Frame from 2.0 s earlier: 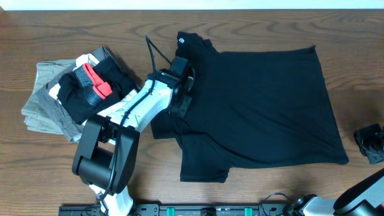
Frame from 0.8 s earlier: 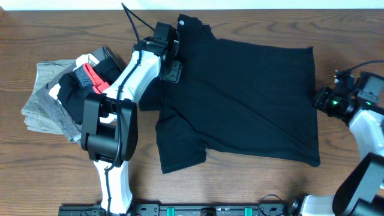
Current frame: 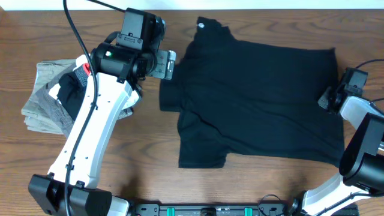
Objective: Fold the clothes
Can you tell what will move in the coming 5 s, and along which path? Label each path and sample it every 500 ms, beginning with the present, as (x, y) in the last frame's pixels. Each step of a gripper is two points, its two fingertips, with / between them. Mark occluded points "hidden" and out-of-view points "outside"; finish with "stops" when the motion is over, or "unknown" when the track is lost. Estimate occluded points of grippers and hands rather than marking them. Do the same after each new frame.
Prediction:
robot's left gripper: (141, 61)/(169, 67) (150, 93)/(173, 98) (171, 127)/(187, 135) (175, 162)/(202, 171) (184, 171)/(202, 177) (176, 162)/(193, 167) (184, 167)/(186, 168) (182, 158)/(183, 159) (179, 157)/(180, 157) stops
robot's right gripper: (335, 106)/(335, 106) (332, 95)/(345, 107) (331, 108)/(346, 125) (328, 114)/(343, 132) (328, 115)/(342, 132) (328, 115)/(342, 132) (328, 115)/(342, 133) (338, 126)/(353, 148) (332, 152)/(342, 173) (334, 165)/(339, 175) (340, 159)/(340, 159)

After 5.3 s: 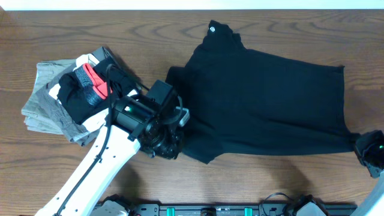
black t-shirt: (256, 101) (257, 88) stops
robot's left gripper: (176, 154)/(177, 154) (181, 113)/(181, 114) (189, 84)/(190, 85) (167, 72)/(192, 82) (165, 98)/(191, 106) (197, 104)/(201, 106) (214, 114)/(216, 116) (217, 112)/(219, 114) (218, 98)/(221, 99) (212, 74)/(215, 76) (213, 94)/(219, 97)
robot's right gripper: (357, 146)/(357, 146) (355, 120)/(355, 120) (346, 106)/(346, 106) (347, 102)/(349, 110) (330, 109)/(335, 123) (306, 112)/(310, 117) (280, 110)/(282, 111) (275, 110)/(277, 111) (272, 120)/(273, 120) (271, 123)/(272, 123) (267, 118)/(267, 118)

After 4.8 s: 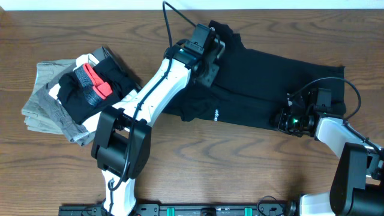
robot's left gripper: (207, 77)/(212, 79) (221, 106)/(227, 111) (215, 117)/(220, 120) (211, 119)/(217, 122) (211, 119)/(217, 122) (211, 119)/(217, 122) (200, 109)/(209, 112) (197, 113)/(207, 117) (200, 105)/(211, 110) (198, 99)/(211, 103) (189, 87)/(204, 92)
robot's right gripper: (269, 121)/(269, 121) (258, 110)/(258, 110) (241, 106)/(245, 106) (240, 105)/(245, 105) (241, 101)/(241, 101) (245, 96)/(246, 96) (248, 116)/(249, 116) (242, 114)/(243, 115) (229, 112)/(231, 112) (223, 110)/(230, 109) (217, 107)/(226, 105)

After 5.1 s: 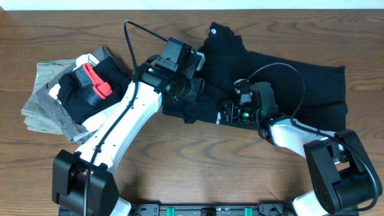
robot's right gripper: (217, 106)/(225, 105) (217, 101)/(218, 101) (228, 87)/(229, 87) (266, 84)/(270, 86) (318, 112)/(324, 122) (324, 110)/(328, 118) (332, 99)/(333, 100) (324, 110)/(328, 121) (338, 107)/(339, 109) (323, 113)/(323, 113) (333, 117)/(333, 117)

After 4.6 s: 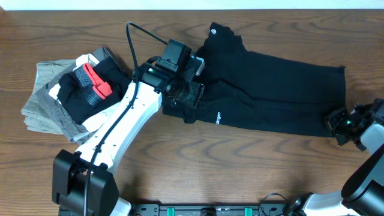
robot's left gripper: (186, 92)/(202, 98) (186, 91)/(203, 98) (186, 92)/(202, 98) (186, 93)/(202, 99) (192, 96)/(202, 101) (192, 96)/(202, 101) (191, 96)/(202, 102) (197, 97)/(209, 104) (184, 119)/(203, 128) (181, 119)/(188, 122) (180, 123)/(180, 123)
robot's right gripper: (324, 121)/(324, 121) (332, 117)/(332, 117) (335, 96)/(335, 96) (338, 96)/(338, 96) (300, 115)/(300, 115) (309, 104)/(309, 104) (321, 76)/(321, 76) (309, 101)/(312, 106) (330, 125)/(338, 138) (333, 124)/(340, 134) (338, 129)/(338, 129)

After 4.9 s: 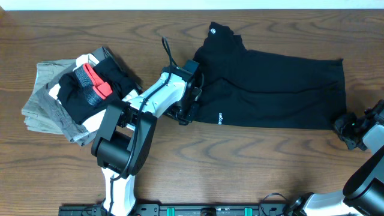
black t-shirt: (256, 86) (256, 94) (256, 102) stops
robot's left gripper: (181, 122)/(183, 122) (172, 128)/(173, 128) (159, 124)/(177, 132) (186, 59)/(209, 71) (202, 32)/(222, 43) (205, 39)/(221, 48) (217, 46)/(223, 49) (218, 42)/(219, 42) (214, 52)/(215, 52) stops
robot's right gripper: (337, 128)/(337, 128) (351, 139)/(351, 139) (362, 127)/(369, 139) (332, 91)/(340, 101) (323, 103)/(331, 112) (323, 109)/(331, 117) (322, 112)/(330, 121) (331, 103)/(338, 110) (342, 85)/(349, 91) (341, 74)/(350, 83) (330, 73)/(336, 78)

